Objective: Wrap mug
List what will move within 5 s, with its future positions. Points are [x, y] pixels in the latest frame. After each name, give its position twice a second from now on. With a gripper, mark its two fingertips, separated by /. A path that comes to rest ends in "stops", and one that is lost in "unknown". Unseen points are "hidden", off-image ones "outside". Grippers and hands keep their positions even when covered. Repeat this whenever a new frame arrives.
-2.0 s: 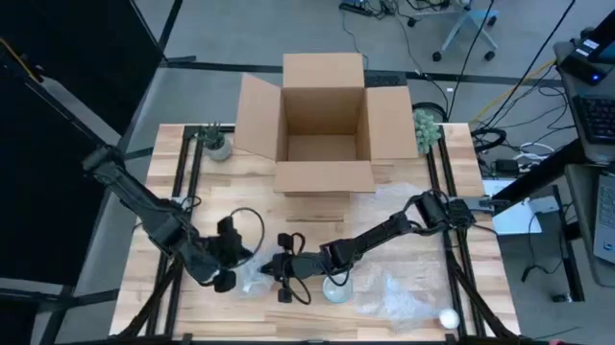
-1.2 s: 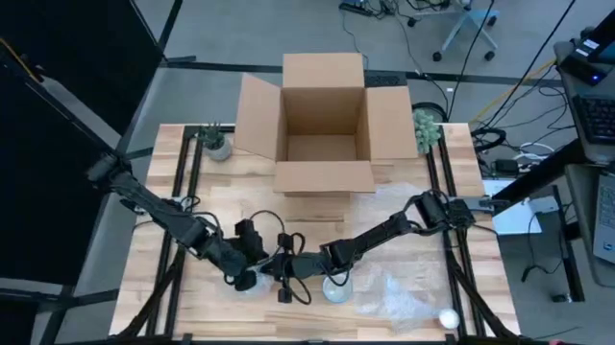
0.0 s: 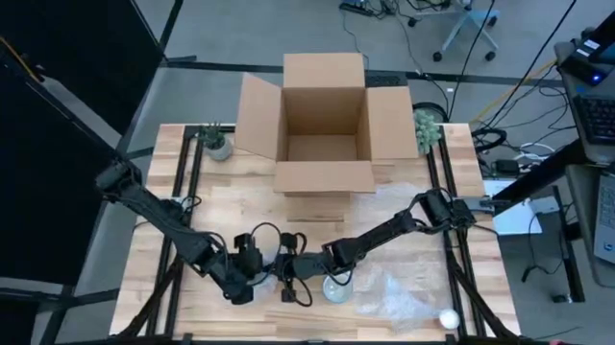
left gripper: [261, 273]/[264, 267] [261, 273]/[264, 267] [261, 274]/[264, 268] [260, 274]/[263, 268] [260, 274]/[263, 268] [260, 274]/[263, 268] [260, 274]/[263, 268] [260, 274]/[263, 268] [259, 272]/[262, 266] [249, 264]/[252, 260] [238, 261]/[241, 256]

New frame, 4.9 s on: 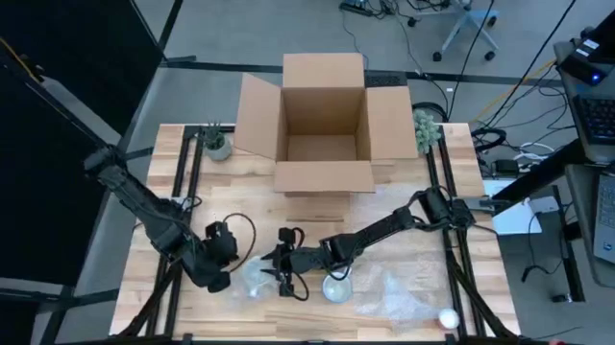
left gripper: [236, 261]/[239, 256] [244, 262]/[246, 255] [252, 263]/[252, 254] [258, 264]/[258, 252] [261, 265]/[260, 252] [266, 270]/[266, 257] [267, 271]/[268, 259] [267, 271]/[269, 261] [267, 271]/[269, 261] [263, 266]/[262, 254] [258, 267]/[259, 254]

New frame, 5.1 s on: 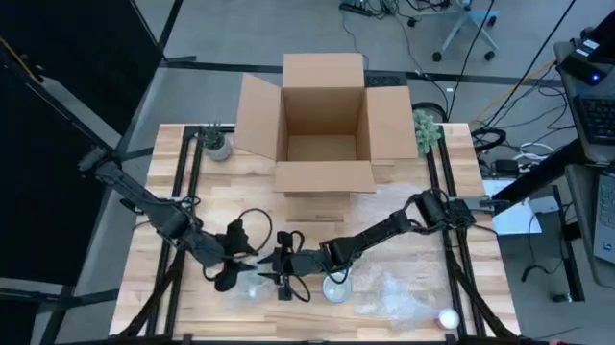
left gripper: [258, 267]/[258, 254] [248, 287]/[253, 274] [250, 293]/[255, 281] [257, 293]/[262, 280] [263, 294]/[267, 279] [266, 294]/[269, 279] [266, 295]/[270, 279] [262, 272]/[264, 256] [269, 263]/[269, 249] [277, 272]/[279, 259] [276, 278]/[279, 266]
right gripper: [257, 263]/[257, 274] [257, 263]/[257, 274] [257, 263]/[257, 274] [264, 256]/[263, 268] [276, 246]/[273, 259] [274, 248]/[273, 262] [268, 254]/[268, 266] [267, 255]/[266, 267] [266, 256]/[266, 268] [266, 260]/[266, 272] [266, 265]/[266, 276]

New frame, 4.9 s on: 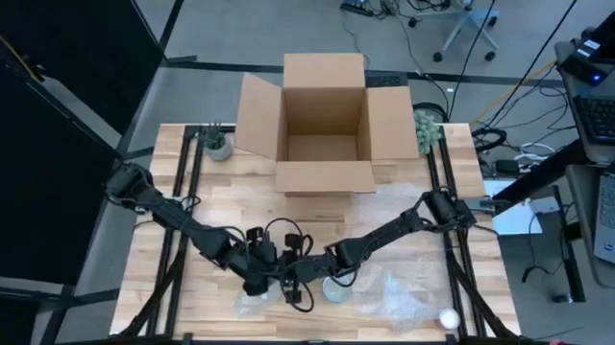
left gripper: [280, 277]/[283, 265] [260, 283]/[264, 270] [241, 289]/[245, 275] [249, 291]/[253, 276] [261, 292]/[264, 277] [260, 294]/[264, 280] [258, 295]/[263, 283] [268, 294]/[272, 280] stops
right gripper: [266, 265]/[266, 276] [266, 265]/[266, 276] [266, 265]/[266, 276] [267, 264]/[267, 276] [267, 263]/[267, 275] [265, 263]/[265, 274] [264, 263]/[264, 274] [266, 262]/[266, 273] [280, 257]/[281, 270] [274, 264]/[278, 278] [263, 277]/[268, 290]

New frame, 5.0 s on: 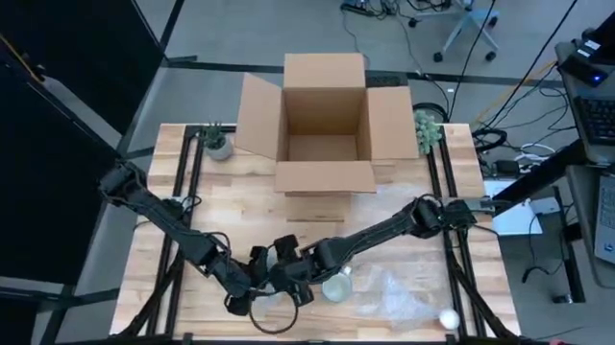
light blue mug: [273, 274] [273, 274] [274, 276] [275, 277] [278, 269] [287, 220] [297, 172] [303, 149] [306, 135] [304, 129] [302, 122]
bubble wrap sheet: [271, 275] [271, 275] [271, 277] [271, 280] [273, 272] [282, 223] [291, 174] [296, 150] [299, 136] [298, 130] [296, 123]
left gripper: [271, 294]/[275, 280] [271, 294]/[275, 280] [266, 288]/[269, 273] [261, 281]/[263, 267] [257, 275]/[259, 261] [258, 270]/[260, 255] [259, 265]/[261, 250] [264, 257]/[265, 243] [269, 251]/[269, 237] stops
right gripper: [263, 277]/[268, 290] [262, 282]/[267, 292] [266, 282]/[271, 293] [271, 282]/[275, 294] [277, 274]/[280, 285] [292, 228]/[293, 240] [306, 183]/[306, 195] [308, 154]/[306, 164] [306, 134]/[303, 142] [304, 129]/[301, 137] [302, 125]/[300, 133]

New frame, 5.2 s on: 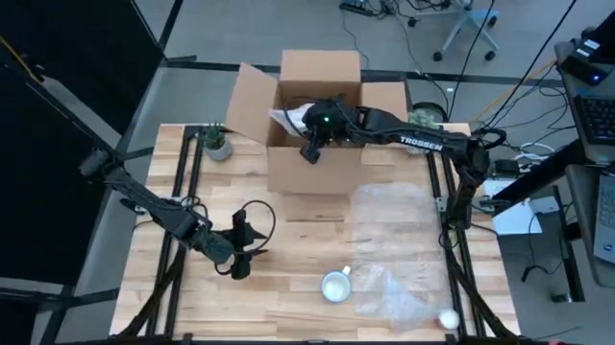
light blue mug: [302, 120] [306, 125] [309, 129] [309, 133] [309, 137] stops
bubble wrap sheet: [295, 121] [302, 126] [308, 131] [309, 135] [310, 139] stops
right gripper: [302, 123]/[299, 131] [304, 124]/[302, 133] [309, 124]/[306, 134] [319, 118]/[315, 129] [329, 112]/[324, 124] [337, 139]/[332, 152] [344, 188]/[339, 202] [351, 238]/[346, 253] [347, 262]/[343, 277] [335, 269]/[335, 282] [324, 276]/[326, 288]

